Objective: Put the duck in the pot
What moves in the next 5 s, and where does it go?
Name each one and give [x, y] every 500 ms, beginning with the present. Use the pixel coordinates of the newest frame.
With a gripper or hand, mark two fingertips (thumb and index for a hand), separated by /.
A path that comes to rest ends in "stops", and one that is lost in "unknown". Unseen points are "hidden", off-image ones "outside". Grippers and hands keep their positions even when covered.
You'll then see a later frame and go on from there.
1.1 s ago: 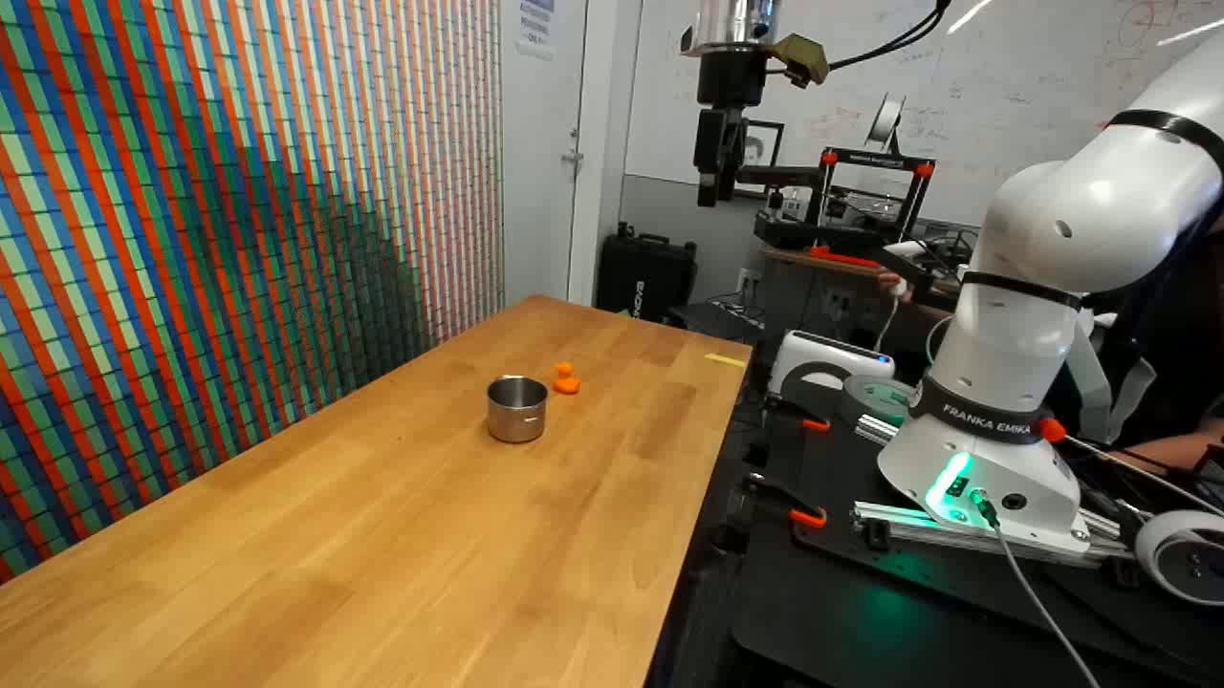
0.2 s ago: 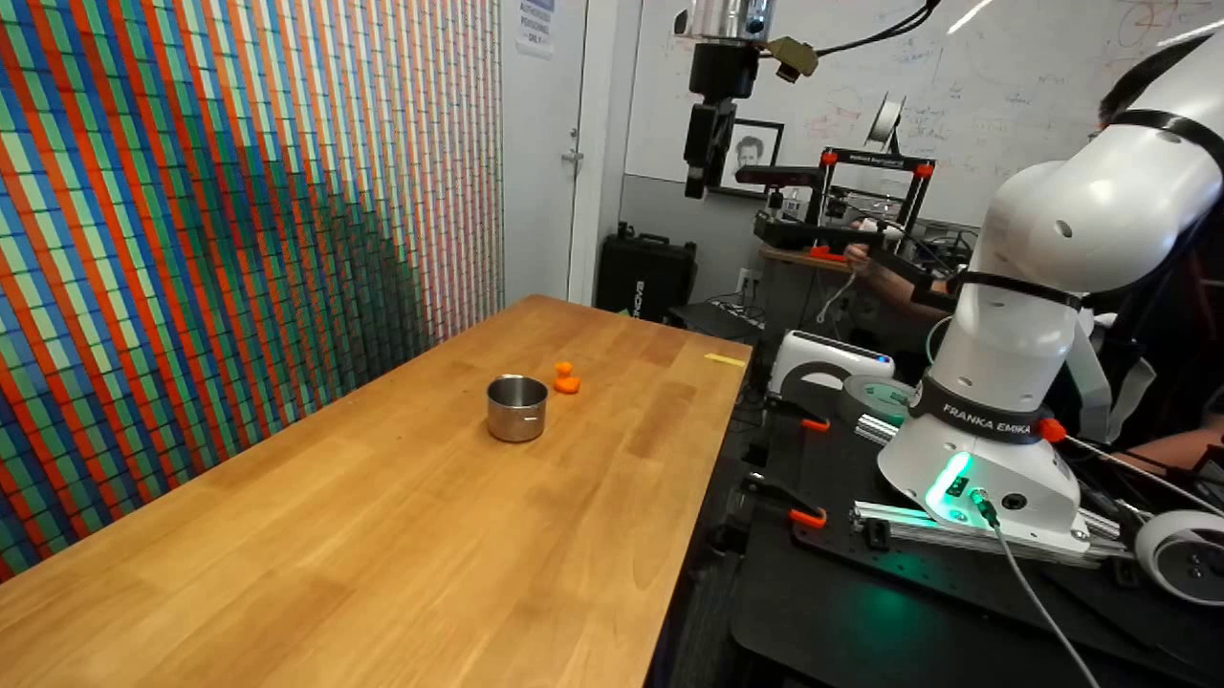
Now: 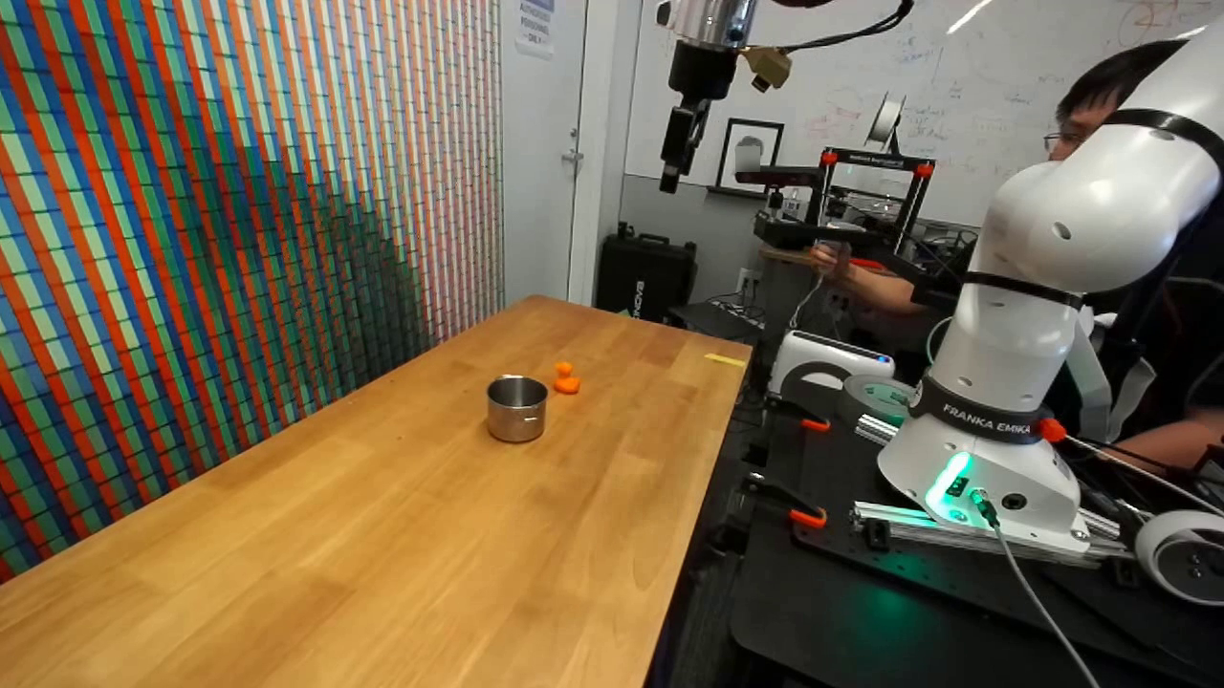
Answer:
orange rubber duck: [566, 380] [566, 380] [566, 380] [566, 380] [566, 380] [566, 380] [566, 380] [561, 376] [557, 372] [543, 363] [523, 350]
operator's hand: [826, 248]/[811, 254] [805, 283]/[789, 292] [813, 284]/[798, 291] [834, 230]/[820, 237] [822, 227]/[808, 234] [802, 236]/[787, 244] [782, 245]/[767, 254] [797, 222]/[781, 230] [812, 198]/[796, 206] [816, 196]/[798, 204] [811, 209]/[793, 216]
gripper: [680, 173]/[667, 191] [624, 219]/[611, 239] [629, 260]/[613, 280] [633, 292]/[615, 311] [636, 314]/[618, 333] [623, 349]/[603, 368] [583, 369]/[561, 388] [567, 382]/[556, 390] [558, 390]/[545, 396] [547, 349]/[533, 351] [521, 354]/[504, 351]

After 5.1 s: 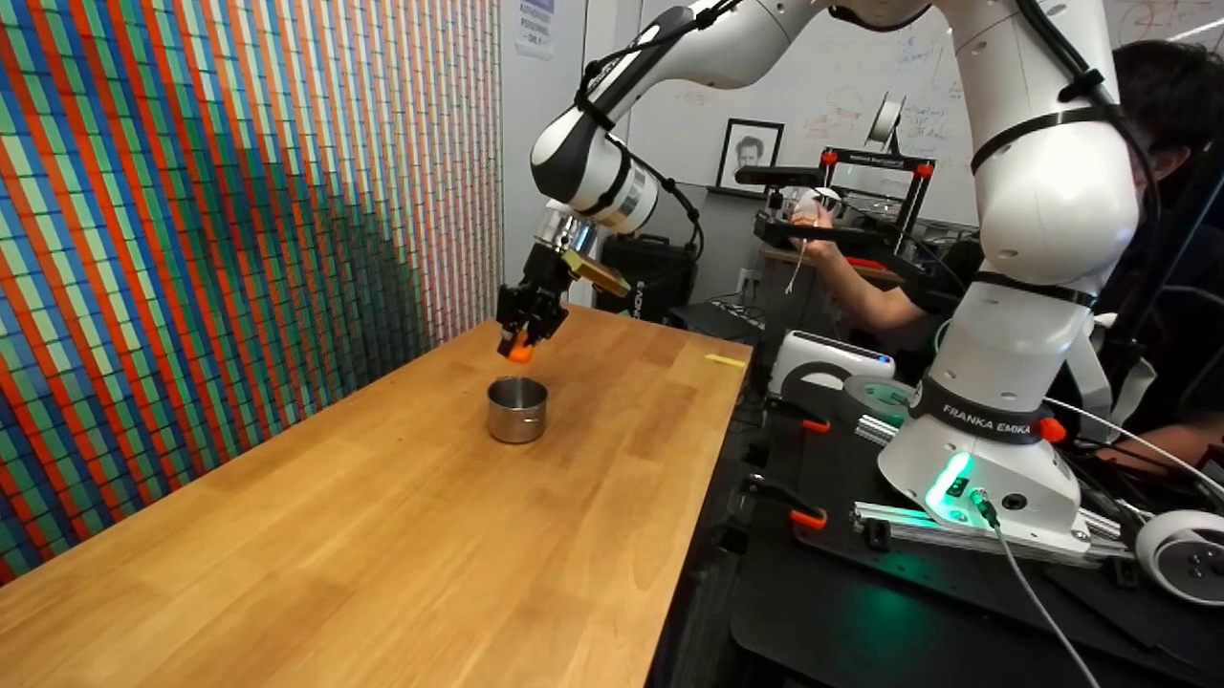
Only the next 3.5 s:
orange rubber duck: [520, 348] [515, 405] stops
operator's hand: [811, 210]/[792, 218] [819, 212]/[800, 220] [857, 183]/[840, 189] [885, 190]/[866, 198] [912, 197]/[893, 206] [929, 215]/[911, 225] [946, 233]/[930, 244] [962, 250]/[947, 262]
gripper: [521, 358]/[505, 355] [535, 377]/[510, 370] [551, 352]/[522, 353] [622, 310]/[600, 323] [687, 295]/[669, 307] stops

